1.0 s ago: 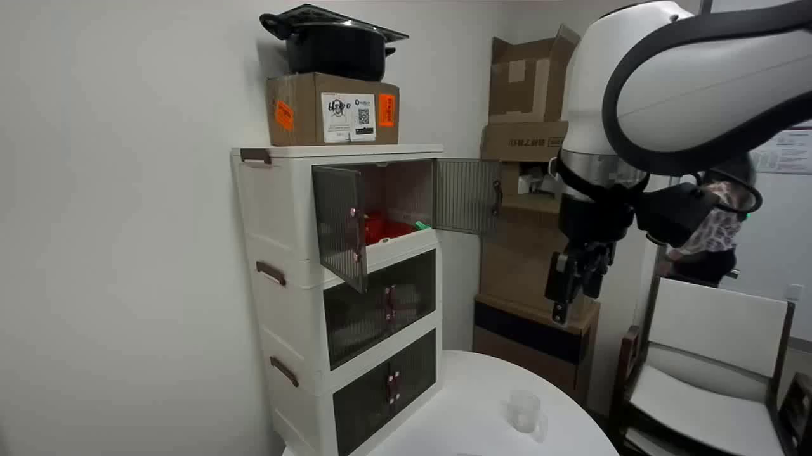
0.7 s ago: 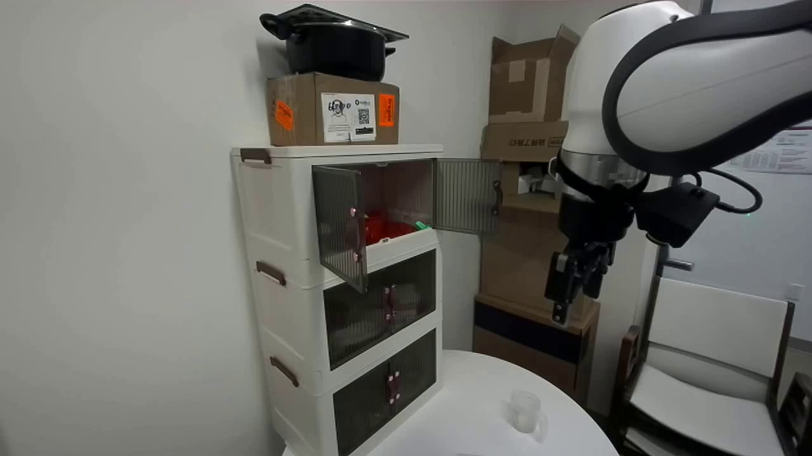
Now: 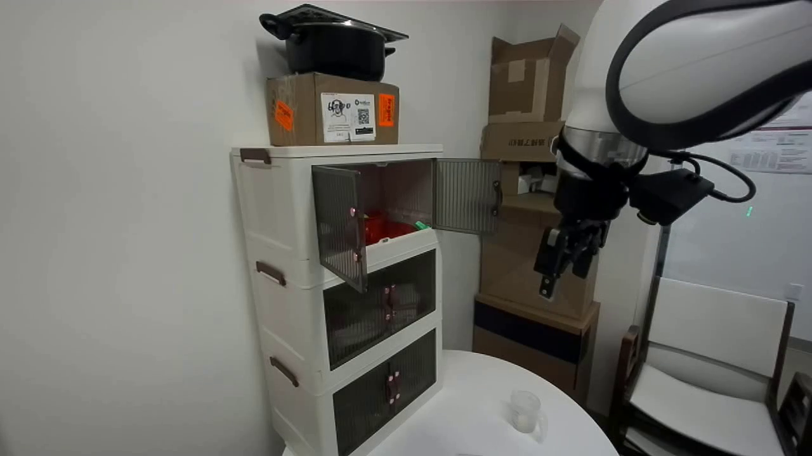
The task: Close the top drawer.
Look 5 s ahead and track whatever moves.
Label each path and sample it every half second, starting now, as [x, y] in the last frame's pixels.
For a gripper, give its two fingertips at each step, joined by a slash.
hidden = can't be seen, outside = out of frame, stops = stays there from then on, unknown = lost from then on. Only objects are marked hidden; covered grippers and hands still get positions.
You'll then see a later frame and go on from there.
smoky ribbed cabinet door: [340, 225] [340, 225] [340, 225] [340, 225] [344, 225] [359, 219] [363, 213] [362, 212] [360, 211] [355, 210] [351, 209]
gripper: [578, 276]/[548, 297] [531, 212]/[497, 223] [444, 189]/[401, 197] [401, 182]/[353, 191] [402, 183]/[355, 190] [420, 171]/[376, 180] [427, 159]/[385, 168] [395, 188]/[355, 194] [385, 199]/[350, 210] [389, 194]/[359, 207] [382, 197]/[352, 209]

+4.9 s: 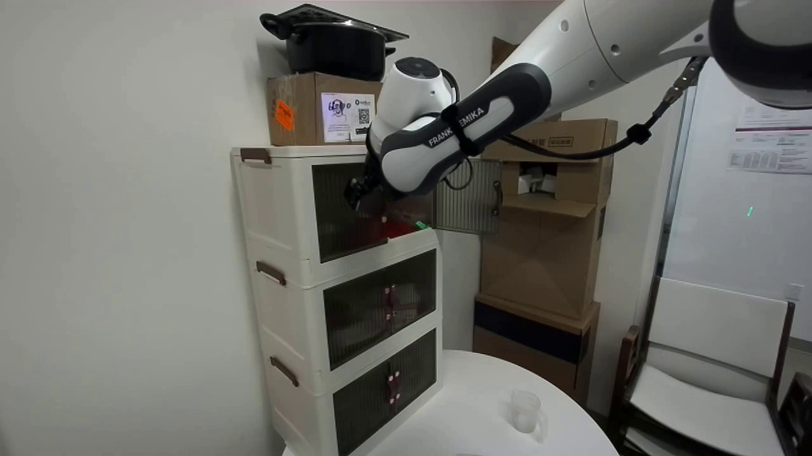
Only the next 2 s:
gripper: [384, 195]/[354, 207] [378, 199]/[348, 212] [372, 248]/[337, 265] [402, 330]/[356, 353] [474, 398]/[416, 427]

